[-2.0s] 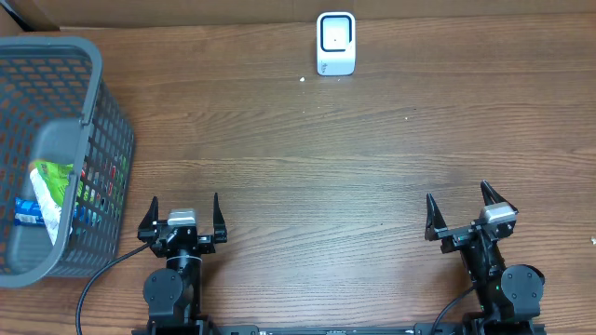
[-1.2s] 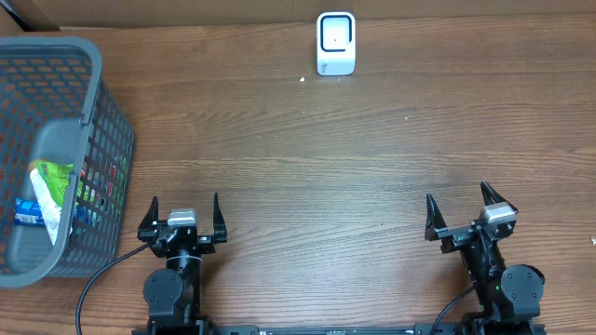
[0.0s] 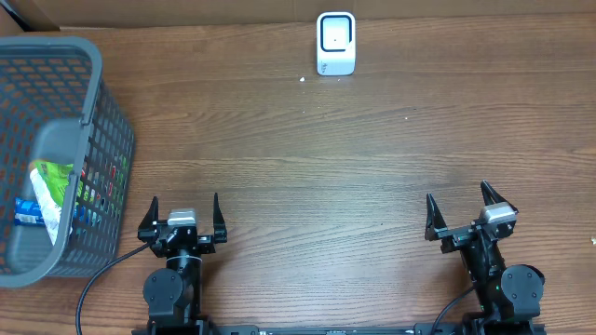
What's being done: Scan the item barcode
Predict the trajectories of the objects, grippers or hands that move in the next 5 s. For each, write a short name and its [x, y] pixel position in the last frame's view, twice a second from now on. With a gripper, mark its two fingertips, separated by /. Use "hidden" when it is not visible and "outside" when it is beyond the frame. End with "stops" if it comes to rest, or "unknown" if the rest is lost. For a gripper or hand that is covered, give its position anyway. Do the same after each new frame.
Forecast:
robot's left gripper: [159, 198]/[211, 195] [159, 198]/[211, 195] [159, 198]/[211, 195] [159, 198]/[211, 195] [159, 198]/[211, 195] [160, 196]/[212, 194] [165, 176]/[223, 186] [145, 110]/[208, 122] [168, 74]/[223, 83] [15, 118]/[68, 76] outside/[18, 149]
robot's right gripper: [430, 194]/[480, 183] [430, 194]/[480, 183] [430, 194]/[480, 183] [430, 194]/[480, 183] [430, 194]/[480, 183] [429, 193]/[480, 181] [437, 188]/[495, 164] [443, 146]/[504, 116] [422, 101]/[473, 87] [411, 107]/[457, 99] [411, 108]/[456, 100]

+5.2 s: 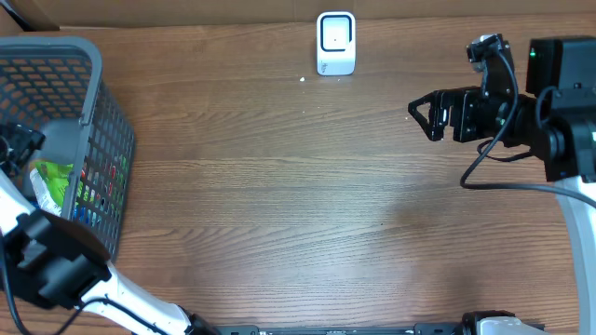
green snack bag: [71, 183] [73, 183] [82, 181] [81, 167] [81, 163] [83, 163] [86, 166] [87, 166] [83, 161] [81, 158] [88, 158]
robot's left gripper: [7, 193]/[38, 151] [61, 182]/[93, 154] [86, 174]/[86, 174] [36, 116]/[36, 116] outside/[37, 85] [67, 162]/[85, 127] [95, 157]/[98, 152] [68, 132]/[68, 132] [19, 124]/[29, 107] [56, 155]/[80, 114] [89, 172]/[109, 136]
robot's right gripper: [410, 108]/[454, 101] [406, 112]/[450, 106] [406, 113]/[450, 108] [406, 113]/[450, 108] [407, 115]/[450, 110] [407, 115]/[450, 110] [407, 119]/[450, 115] stops

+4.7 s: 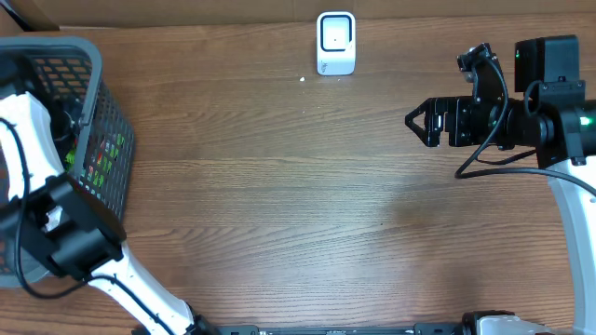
green snack bag: [86, 158] [89, 158] [86, 160] [143, 121] [200, 82] [254, 122] [308, 161] [312, 164] stops
robot's left gripper: [73, 163]/[95, 124] [94, 166]/[107, 142] [102, 157]/[103, 156] [47, 100]/[47, 100] [215, 90]/[215, 90] [317, 157]/[318, 157] [293, 155]/[336, 159] [146, 84]/[199, 62] [15, 193]/[49, 146] [45, 209]/[73, 168] [34, 198]/[68, 166]

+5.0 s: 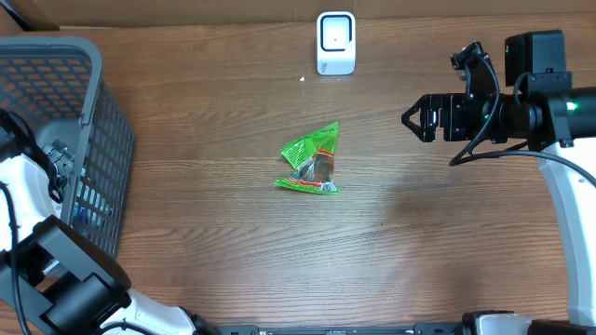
white tube with gold cap: [51, 201] [51, 201] hidden hidden [54, 100] [171, 123] [241, 158] [254, 165] [258, 165] stops
light teal packet: [90, 198] [90, 198] [93, 189] [95, 183] stops
robot's left gripper: [34, 198]/[68, 166] [42, 206]/[70, 181] [55, 199]/[56, 198] [66, 174]/[66, 174] [43, 112]/[44, 112] [180, 108]/[181, 108] [247, 154]/[248, 154] [229, 152]/[256, 147] [65, 128]/[112, 93] [30, 186]/[52, 140] [94, 196]/[112, 162]

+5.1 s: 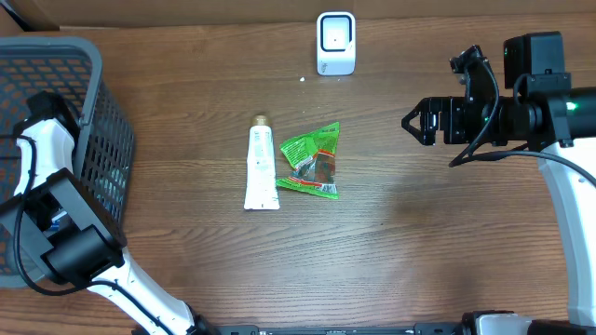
light teal packet: [95, 183] [90, 173] [35, 119] [267, 123] [370, 142] [385, 166] stops
blue cookie packet: [67, 217] [67, 217] [67, 217] [67, 217] [67, 217] [67, 217] [67, 217] [68, 217] [72, 219] [113, 203] [164, 183]
robot's left gripper: [95, 193]/[112, 162] [101, 186]/[108, 176] [30, 132]/[37, 122] [292, 93]/[302, 92] [366, 159]/[390, 164] [252, 69]/[292, 64] outside/[25, 122] [62, 232]/[71, 199] [75, 230]/[79, 209] [81, 209]/[81, 209] [71, 89]/[71, 89]
robot's right gripper: [403, 124]/[446, 123] [403, 123]/[446, 121] [403, 123]/[446, 121] [439, 107]/[482, 111] [472, 107]/[517, 120] [472, 109]/[516, 122] stops

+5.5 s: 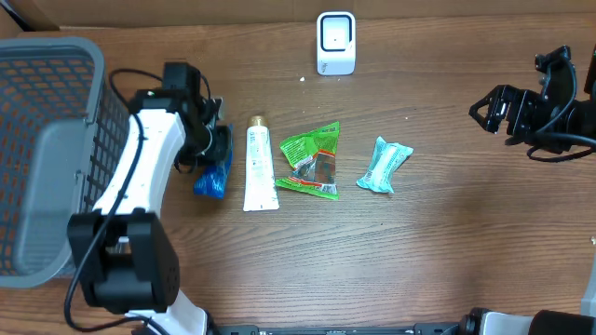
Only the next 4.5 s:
light teal packet: [385, 166] [385, 166] [385, 166] [385, 166] [384, 166] [380, 168] [384, 123] [387, 55] hidden [330, 5]
blue cookie packet: [215, 163] [220, 170] [223, 175] stops
robot's left gripper: [221, 158]/[221, 158] [214, 174]/[244, 174] [189, 75]/[224, 72] [185, 90]/[234, 80] stops
robot's right gripper: [470, 112]/[514, 126] [471, 110]/[514, 125] [439, 119]/[473, 136] [395, 142]/[420, 157] [380, 154]/[401, 164] [383, 161]/[388, 162] [394, 128]/[398, 129] outside [356, 0]/outside [331, 6]/[333, 5]

